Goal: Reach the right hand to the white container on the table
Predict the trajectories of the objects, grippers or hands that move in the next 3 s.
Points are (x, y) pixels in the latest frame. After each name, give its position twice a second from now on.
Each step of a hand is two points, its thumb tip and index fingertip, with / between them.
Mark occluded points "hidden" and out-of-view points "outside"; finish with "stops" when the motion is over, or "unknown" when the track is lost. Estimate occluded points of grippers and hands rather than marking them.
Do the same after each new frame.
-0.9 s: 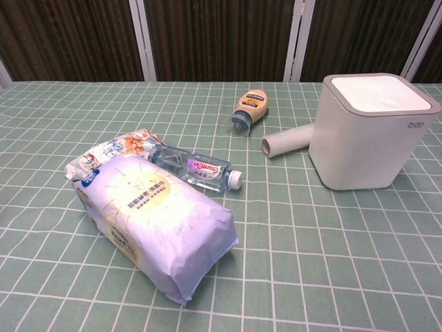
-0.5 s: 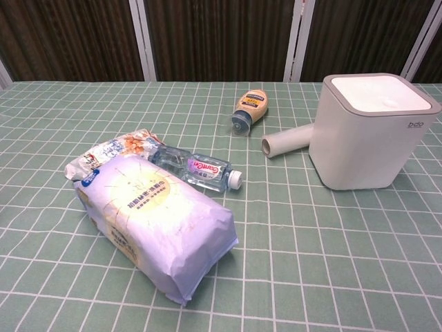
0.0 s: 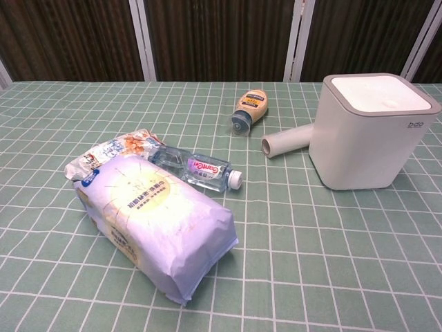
white lidded trash bin: (370, 129) (370, 129) (370, 129) (370, 129) (370, 128) (371, 124) (370, 115)
black robot hand: outside outside (435, 156)/(392, 103) (434, 158)/(392, 103) (435, 152)/(398, 97) (441, 118)/(420, 65) outside

